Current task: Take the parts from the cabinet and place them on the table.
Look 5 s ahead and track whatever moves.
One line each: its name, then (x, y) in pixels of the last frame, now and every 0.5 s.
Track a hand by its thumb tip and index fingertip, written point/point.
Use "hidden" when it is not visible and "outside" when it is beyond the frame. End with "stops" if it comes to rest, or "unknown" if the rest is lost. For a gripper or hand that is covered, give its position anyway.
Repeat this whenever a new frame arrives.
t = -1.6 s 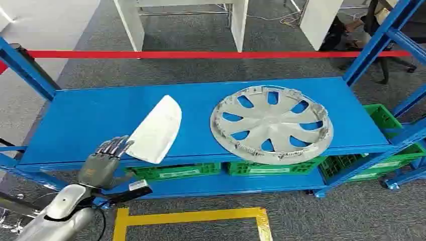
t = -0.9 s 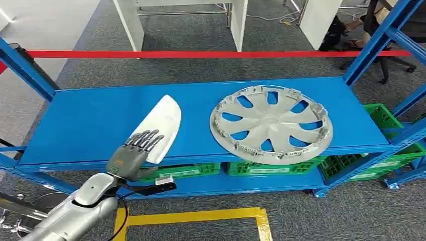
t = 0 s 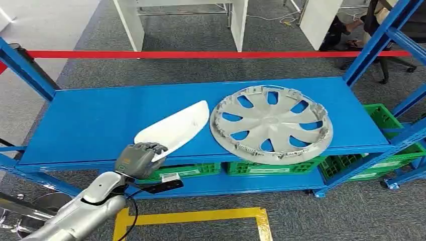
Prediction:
white plastic mirror cover: (173, 131) (173, 125) (169, 114) (149, 88) (140, 86) (126, 92) (110, 92) (101, 93) (92, 93) (87, 93) (82, 93)
left robot hand: (162, 160)/(167, 148) (163, 158)/(169, 146) (159, 155)/(167, 142) (140, 150)/(149, 132) (133, 148)/(136, 132) (124, 144)/(122, 134) (112, 142)/(109, 132) (105, 142)/(101, 132) (99, 141)/(93, 131) (95, 139)/(89, 130) (91, 139)/(85, 130)

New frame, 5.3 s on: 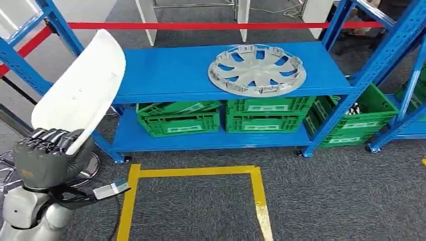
white plastic mirror cover: (81, 94) (80, 92) (80, 90) (79, 88) (74, 89) (75, 91) (84, 91) (94, 86) (100, 87) (104, 87) (103, 89)
left robot hand: (89, 140)/(84, 130) (89, 138)/(82, 131) (89, 137)/(81, 129) (89, 135)/(81, 126) (84, 135)/(75, 127) (84, 136)/(74, 128) (92, 133)/(81, 125) (99, 128)/(89, 120) (104, 128)/(95, 119) (108, 129)/(99, 121) (107, 130)/(98, 122)

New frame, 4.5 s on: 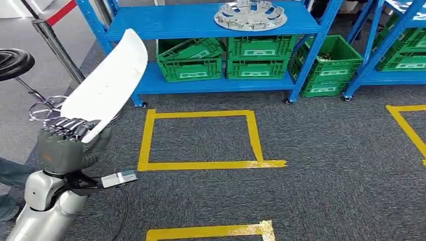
white plastic mirror cover: (104, 87) (103, 89) (102, 91) (99, 92) (94, 92) (89, 94) (87, 92) (82, 92) (76, 93) (75, 95) (72, 86)
left robot hand: (108, 129)/(99, 121) (107, 130)/(98, 122) (106, 131)/(98, 123) (104, 132)/(96, 123) (100, 132)/(93, 124) (96, 133)/(88, 124) (94, 132)/(87, 123) (90, 132)/(82, 123) (85, 132)/(77, 124) (85, 134)/(77, 127) (81, 127)/(72, 119)
human hand: outside outside outside outside outside outside outside outside (32, 87)/(25, 87) (77, 75)/(71, 76) (138, 67)/(131, 66)

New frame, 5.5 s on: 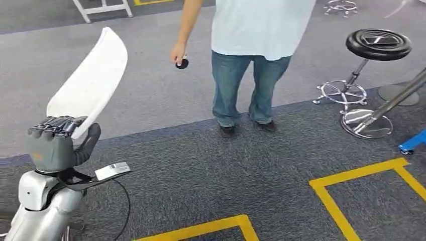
white plastic mirror cover: (89, 84) (76, 91) (77, 90) (78, 89) (79, 89) (77, 88) (81, 87) (81, 87) (80, 88) (81, 88) (85, 86)
left robot hand: (95, 125)/(87, 117) (85, 130)/(75, 123) (86, 130)/(77, 122) (87, 128)/(78, 121) (87, 127)/(78, 120) (85, 127)/(77, 119) (88, 126)/(80, 118) (88, 126)/(79, 118) (87, 127)/(78, 119) (88, 126)/(80, 117) (92, 120)/(85, 111)
human hand: (180, 65)/(173, 64) (236, 67)/(230, 65) (272, 71)/(268, 68) (327, 85)/(323, 82) (382, 100)/(377, 97) (423, 115)/(420, 111) outside outside outside outside outside

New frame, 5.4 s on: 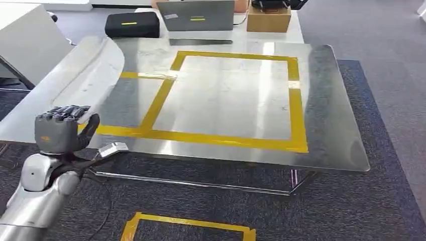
white plastic mirror cover: (88, 85) (98, 94) (108, 102) (118, 111) (119, 112) (118, 114) (114, 117) (103, 120) (91, 124) (87, 127) (88, 127)
left robot hand: (96, 116)/(90, 107) (108, 124)/(103, 107) (121, 131)/(117, 107) (133, 139)/(130, 108) (132, 130)/(113, 93) (118, 125)/(91, 85) (115, 125)/(84, 83) stops

